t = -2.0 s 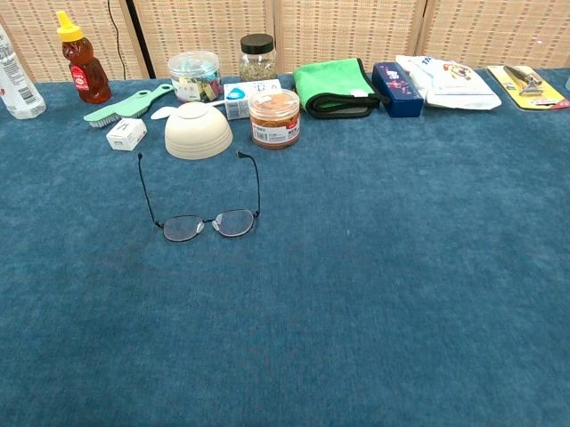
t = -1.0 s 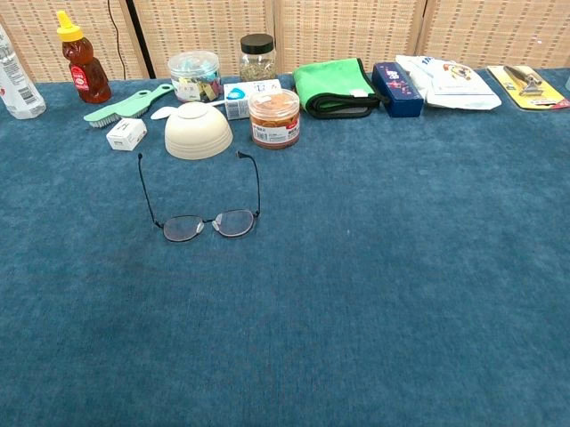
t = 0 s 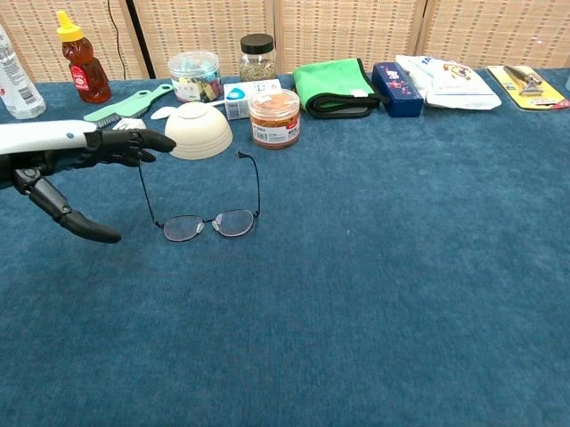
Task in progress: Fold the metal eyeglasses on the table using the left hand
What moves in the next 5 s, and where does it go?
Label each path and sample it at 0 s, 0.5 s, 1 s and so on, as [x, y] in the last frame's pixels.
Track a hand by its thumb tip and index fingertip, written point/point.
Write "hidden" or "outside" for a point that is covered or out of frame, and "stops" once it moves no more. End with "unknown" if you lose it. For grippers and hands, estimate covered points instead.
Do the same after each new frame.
thin metal eyeglasses: [203, 208] [205, 219] [209, 237] [209, 258] [209, 258] [209, 258] [209, 258] [217, 255] [199, 262] [192, 262] [192, 269]
five-fingered robot hand: [119, 238]/[175, 145] [130, 302]/[204, 196] [113, 355]/[203, 236] [92, 360]/[185, 238] [91, 274]/[154, 180] [124, 268]/[178, 189] [151, 277]/[197, 209] [181, 262]/[205, 235] [174, 261]/[185, 246] [169, 259]/[191, 236] [172, 268]/[209, 231]

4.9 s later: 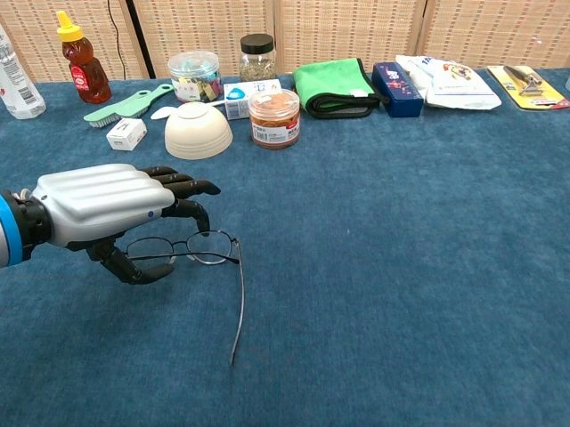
thin metal eyeglasses: [192, 268] [191, 273] [191, 273] [205, 273] [215, 270] [221, 263] [219, 257] [219, 257] [219, 257] [218, 256] [217, 236]
five-fingered robot hand: [173, 268]/[206, 235] [170, 270]/[222, 213] [110, 277]/[169, 213] [135, 257]/[188, 198] [163, 235]/[207, 181] [188, 212]/[226, 159] [203, 204]/[237, 147] [183, 252]/[231, 180] [188, 290]/[240, 210] [195, 307]/[244, 230] [179, 276]/[222, 204]

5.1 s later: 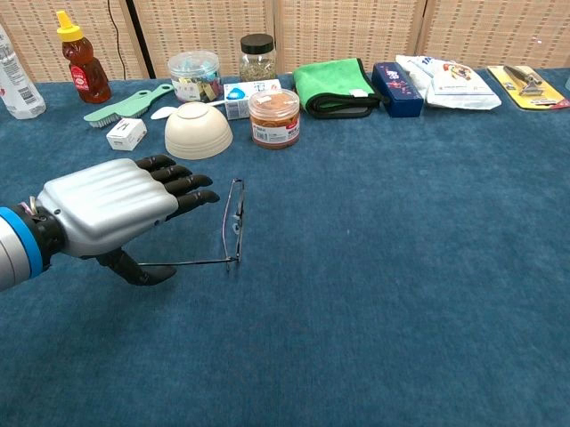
thin metal eyeglasses: [217, 232] [219, 229] [214, 230] [214, 229] [215, 224] [214, 221] [191, 237] [181, 251] [183, 268] stops
five-fingered robot hand: [175, 270]/[218, 198] [181, 258]/[229, 188] [192, 267]/[245, 198] [205, 262]/[254, 198] [211, 257]/[252, 199] [214, 256]/[241, 209] [218, 261]/[212, 235] [223, 260]/[204, 241] [217, 270]/[252, 208] [148, 223]/[190, 139] [12, 168]/[42, 70]

